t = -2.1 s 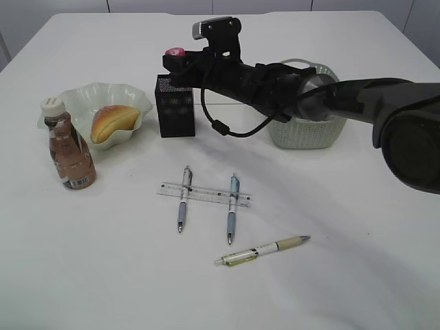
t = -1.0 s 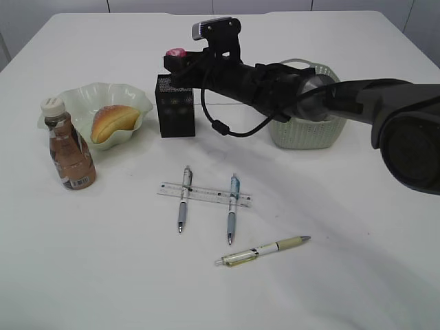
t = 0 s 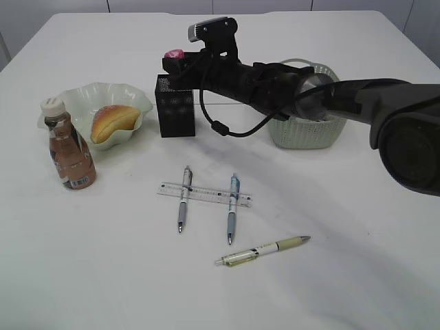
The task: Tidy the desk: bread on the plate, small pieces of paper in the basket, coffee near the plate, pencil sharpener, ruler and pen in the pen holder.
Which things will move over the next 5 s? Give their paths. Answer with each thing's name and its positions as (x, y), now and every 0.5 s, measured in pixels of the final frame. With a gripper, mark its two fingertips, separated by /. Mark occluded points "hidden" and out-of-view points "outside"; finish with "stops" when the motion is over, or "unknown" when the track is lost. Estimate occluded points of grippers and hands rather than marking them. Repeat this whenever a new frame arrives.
robot's right gripper: (165, 63)/(178, 58) (165, 63)/(179, 58) (167, 62)/(180, 56) (167, 62)/(181, 55) (170, 61)/(186, 53) (182, 54)/(199, 47) (226, 45)/(245, 41) (262, 43)/(279, 41) (240, 92)/(257, 90) (239, 75)/(257, 74) (272, 116)/(290, 112)

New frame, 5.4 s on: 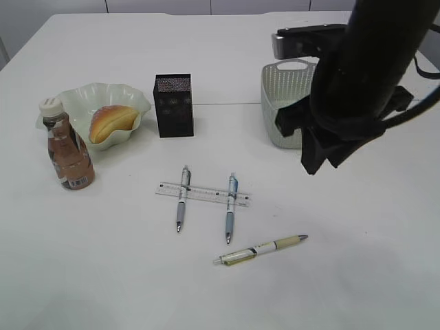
robot's left gripper: outside (54, 88)/(77, 98) (158, 123)/(171, 142) (195, 153)/(204, 172) (207, 142)/(215, 166) (214, 157)/(222, 181) (210, 177)/(211, 201) (213, 183)/(214, 206) (213, 184)/(214, 207) (211, 187)/(212, 208) (210, 190)/(210, 211)
robot's right gripper: (306, 166)/(325, 160) (343, 201)/(364, 194) (386, 268)/(407, 258) (390, 274)/(411, 264) stops

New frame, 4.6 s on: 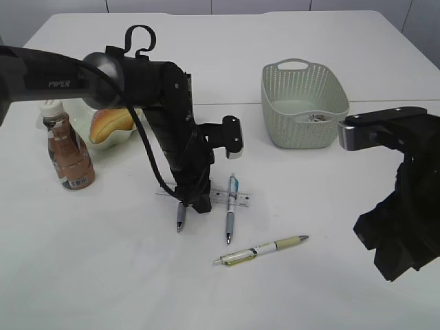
clear plastic ruler: (204, 194) (204, 194) (204, 194) (210, 174) (216, 154) (219, 102) (200, 45) (189, 36) (180, 37) (175, 37) (176, 43)
robot's left gripper: (210, 188)/(211, 209) (210, 190)/(211, 211) (210, 191)/(211, 210) (214, 195)/(215, 206) (221, 162)/(226, 172) (239, 92)/(248, 100) (207, 34)/(219, 37) (187, 13)/(200, 14) (179, 36)/(192, 37) (177, 41)/(190, 42) (178, 47)/(189, 47)
robot's right gripper: (388, 274)/(409, 264) (388, 274)/(409, 264) (388, 274)/(409, 264) (388, 274)/(409, 264) (388, 273)/(409, 264) (388, 273)/(409, 264) (380, 278)/(401, 269) stops

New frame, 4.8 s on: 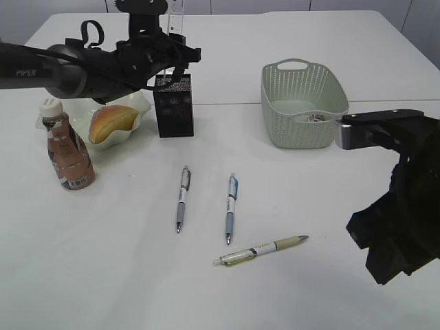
clear plastic ruler: (174, 38) (179, 52) (179, 50) (180, 49) (182, 53) (182, 57) hidden hidden (175, 94) stops
robot's left gripper: (175, 41)/(187, 42) (181, 52)/(193, 53) (180, 51)/(192, 51) (180, 50)/(191, 49) (182, 51)/(193, 50) (184, 58)/(198, 57) (179, 58)/(196, 58) (179, 59)/(199, 60) (181, 49)/(202, 50) (180, 84)/(201, 84) (160, 144)/(183, 148)

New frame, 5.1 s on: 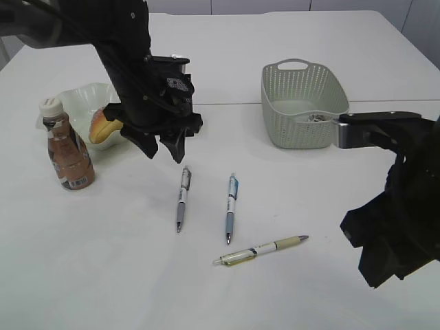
grey and white pen: (183, 199) (183, 199) (183, 199) (183, 199) (183, 199) (183, 199) (183, 199) (182, 200) (169, 193) (150, 182) (149, 142)
robot's left gripper: (159, 154)/(182, 157) (161, 184)/(183, 185) (177, 174)/(199, 176) (178, 182)/(200, 183) (182, 192)/(204, 192) (179, 193)/(200, 194) (181, 198)/(199, 198) (186, 197)/(190, 197) (190, 186)/(194, 186) (155, 178)/(159, 179) (148, 168)/(152, 169)
robot's right gripper: (373, 281)/(394, 273) (367, 282)/(389, 276) (367, 283)/(389, 276) (367, 283)/(389, 276) (366, 283)/(387, 276) (366, 283)/(387, 277) (366, 283)/(387, 277) (366, 283)/(387, 277) (365, 284)/(387, 277) (363, 284)/(385, 278) (360, 285)/(382, 279)

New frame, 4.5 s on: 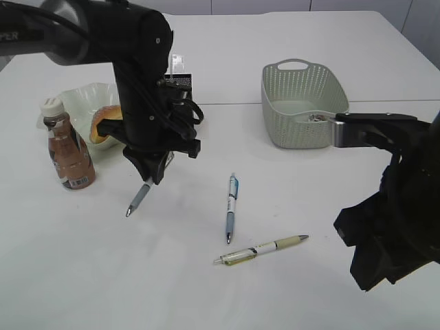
grey and white pen: (150, 184) (149, 144) (149, 104) (154, 43) (168, 26) (175, 49) (176, 63) (180, 79) (186, 98) stops
robot's left gripper: (156, 180)/(160, 180) (149, 167)/(153, 168) (150, 126)/(154, 126) (153, 38)/(157, 38) (173, 23)/(177, 23) (178, 46)/(181, 46) (179, 60)/(182, 60) (172, 69)/(186, 70) (164, 45)/(181, 45) (127, 31)/(147, 31) (58, 76)/(77, 77)
robot's right gripper: (363, 284)/(385, 278) (361, 285)/(383, 279) (360, 285)/(382, 280) (361, 285)/(383, 279) (363, 284)/(385, 278) (363, 284)/(385, 278) (364, 284)/(386, 278) (363, 284)/(386, 278) (359, 276)/(382, 271) (335, 210)/(357, 207) (320, 190)/(343, 190)

